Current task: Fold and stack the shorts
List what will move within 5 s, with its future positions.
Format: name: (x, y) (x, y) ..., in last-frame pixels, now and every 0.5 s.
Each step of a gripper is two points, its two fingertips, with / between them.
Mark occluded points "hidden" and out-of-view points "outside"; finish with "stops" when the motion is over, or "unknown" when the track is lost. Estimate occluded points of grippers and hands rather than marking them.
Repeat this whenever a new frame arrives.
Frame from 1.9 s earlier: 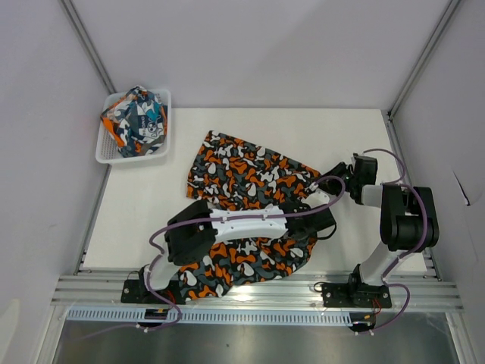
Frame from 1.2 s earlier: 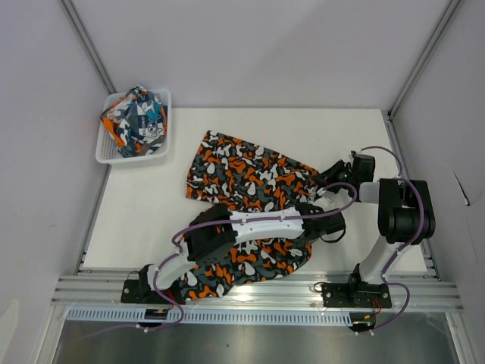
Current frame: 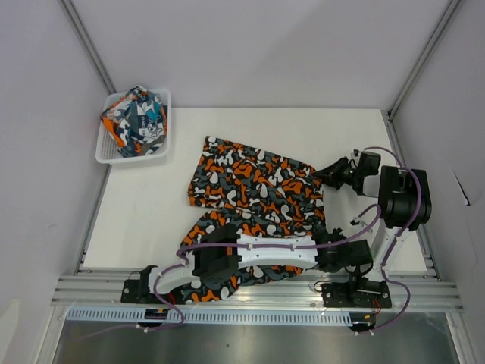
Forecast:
orange camouflage shorts: (249, 215) (249, 215) (249, 215) (249, 215) (248, 214) (247, 208) (268, 198) stops
robot's left gripper: (325, 250)/(330, 255) (310, 248)/(329, 270) (270, 216)/(294, 230) (231, 205)/(256, 212) (207, 208)/(232, 209) (200, 207)/(224, 206) (202, 215)/(225, 212) (210, 222)/(230, 218) (200, 214)/(221, 207) (192, 214)/(213, 205) (194, 214)/(214, 206)
robot's right gripper: (314, 174)/(314, 174) (313, 163)/(319, 176) (320, 171)/(330, 183) (305, 206)/(323, 214) (315, 236)/(321, 239) (313, 211)/(317, 214) (326, 180)/(334, 188) (303, 176)/(321, 183) (259, 249)/(276, 239) (239, 284)/(252, 268) (252, 271)/(253, 270)

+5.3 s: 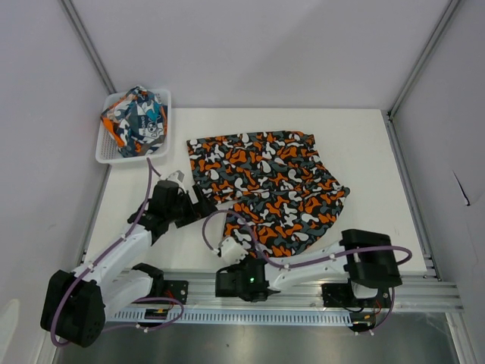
robot's left gripper: (197, 218)/(216, 209) (211, 220)/(229, 213) (225, 227)/(241, 220) (227, 239)/(243, 228) (237, 242)/(249, 226) (234, 232)/(247, 216) (223, 220)/(237, 205) (226, 223)/(242, 209) (227, 220)/(242, 206) stops
robot's right gripper: (254, 265)/(254, 265) (260, 242)/(260, 242) (258, 236)/(258, 236) (259, 235)/(259, 235) (258, 235)/(258, 235) (253, 242)/(253, 242) (256, 250)/(256, 250) (243, 260)/(259, 252) (235, 277)/(255, 263) (246, 276)/(261, 266) (252, 273)/(266, 263)

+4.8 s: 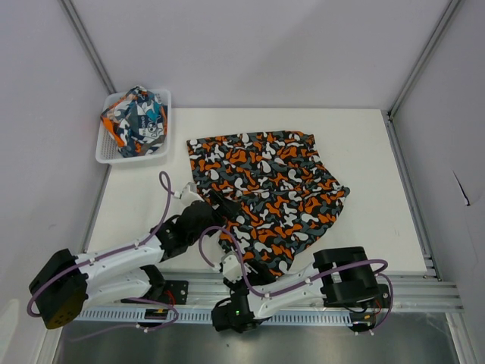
robot's left gripper: (224, 219)/(240, 205) (224, 219)/(241, 205) (223, 219)/(240, 206) (217, 216)/(233, 201) (218, 216)/(234, 202) (222, 220)/(236, 207) (230, 229)/(243, 216) (237, 246)/(250, 233) (229, 251)/(240, 237) (231, 251)/(243, 236) (238, 242)/(249, 228)
robot's right gripper: (251, 274)/(265, 264) (252, 271)/(266, 262) (252, 273)/(265, 264) (252, 276)/(261, 269) (256, 272)/(256, 272) (259, 241)/(259, 241) (258, 232)/(258, 232) (258, 231)/(258, 231) (256, 231)/(256, 231) (255, 232)/(255, 232) (253, 236)/(253, 236)

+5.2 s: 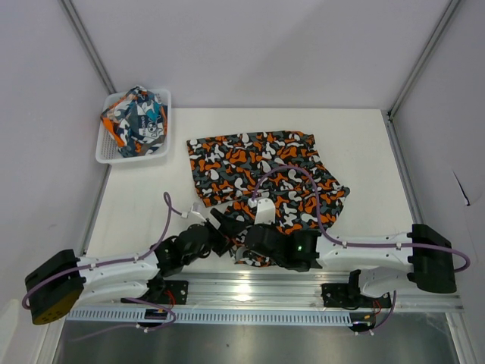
robot's left gripper: (237, 238)/(247, 223) (231, 228)/(242, 213) (228, 224)/(237, 212) (231, 210)/(231, 210) (220, 206)/(220, 206) (208, 202)/(209, 202) (200, 202)/(201, 202) (196, 202)/(198, 200) (216, 214)/(231, 211) (233, 227)/(253, 234) (233, 238)/(256, 253)
robot's right gripper: (251, 239)/(251, 239) (248, 252)/(248, 252) (248, 254)/(248, 254) (248, 254)/(248, 254) (250, 252)/(250, 252) (249, 254)/(249, 254) (237, 271)/(242, 268) (230, 266)/(243, 257) (317, 199)/(334, 211) (337, 194)/(350, 209) (337, 188)/(344, 196)

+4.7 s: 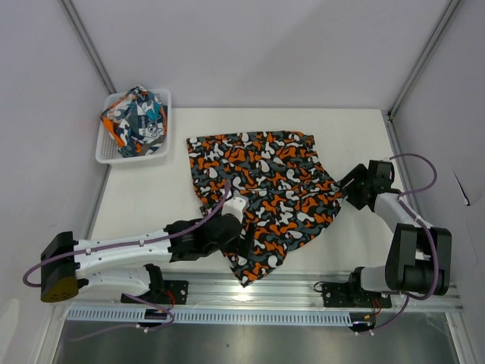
orange camouflage shorts: (263, 196) (261, 196) (261, 196) (261, 196) (261, 196) (261, 197) (262, 203) (275, 208) (285, 204) (293, 200) (293, 198)
robot's left gripper: (229, 232)/(253, 243) (242, 244)/(264, 263) (251, 268)/(263, 288) (254, 276)/(258, 284) (254, 275)/(258, 281) (254, 289)/(254, 289) (252, 298)/(252, 298) (274, 308)/(274, 308) (252, 237)/(252, 237) (232, 195)/(232, 195) (250, 231)/(264, 247)
robot's right gripper: (336, 185)/(347, 198) (340, 190)/(340, 190) (340, 191)/(340, 191) (340, 191)/(340, 191) (340, 191)/(340, 191) (342, 193)/(342, 193) (346, 201)/(346, 201) (366, 194)/(366, 194) (375, 161)/(375, 161) (366, 147)/(366, 147) (363, 153)/(363, 153)

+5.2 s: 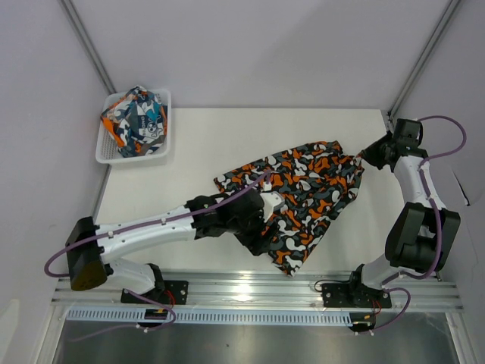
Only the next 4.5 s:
orange camouflage shorts: (293, 198) (293, 198) (293, 198) (293, 198) (292, 198) (292, 198) (292, 199) (298, 206) (309, 219) (314, 210)
robot's left gripper: (253, 232)/(268, 249) (256, 226)/(271, 242) (253, 226)/(265, 239) (253, 234)/(264, 245) (252, 235)/(262, 245) (256, 236)/(256, 236) (268, 241)/(268, 241) (281, 264)/(281, 264) (304, 291)/(304, 291) (272, 208)/(272, 208)
robot's right gripper: (362, 155)/(362, 155) (360, 154)/(360, 154) (358, 153)/(358, 153) (358, 154)/(358, 154) (358, 155)/(358, 155) (358, 155)/(358, 155) (362, 157)/(362, 157) (384, 160)/(384, 160) (394, 176)/(394, 176) (396, 162)/(396, 162)

